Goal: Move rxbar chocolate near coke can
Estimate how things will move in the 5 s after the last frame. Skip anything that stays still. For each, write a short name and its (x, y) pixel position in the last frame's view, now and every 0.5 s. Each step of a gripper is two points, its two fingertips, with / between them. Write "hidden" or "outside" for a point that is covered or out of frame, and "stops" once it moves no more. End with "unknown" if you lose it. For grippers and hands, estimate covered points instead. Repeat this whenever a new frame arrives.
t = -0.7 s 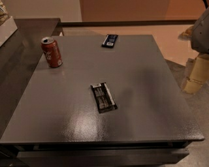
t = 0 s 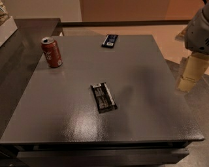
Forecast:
black chocolate RXBAR: (104, 98) (104, 98) (104, 98) (104, 98) (104, 98) (104, 98) (104, 98) (104, 98) (105, 94) (105, 86) (103, 72)
robot gripper with tan fingers: (180, 93)/(178, 81) (152, 93)/(150, 81) (123, 94)/(122, 81) (101, 93)/(110, 80) (85, 96)/(106, 81) (86, 100)/(108, 84) (86, 103)/(110, 88) (91, 100)/(107, 90) (95, 95)/(104, 88) (97, 87)/(103, 82) (95, 73)/(101, 68)

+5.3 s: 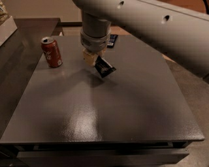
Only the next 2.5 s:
black chocolate RXBAR: (101, 64) (94, 60) (88, 60) (82, 62) (78, 65) (77, 66)
robot gripper with tan fingers: (92, 66)/(98, 61) (87, 62)/(92, 57) (80, 62)/(86, 57) (74, 64)/(80, 59) (71, 66)/(76, 61) (64, 70)/(78, 58)

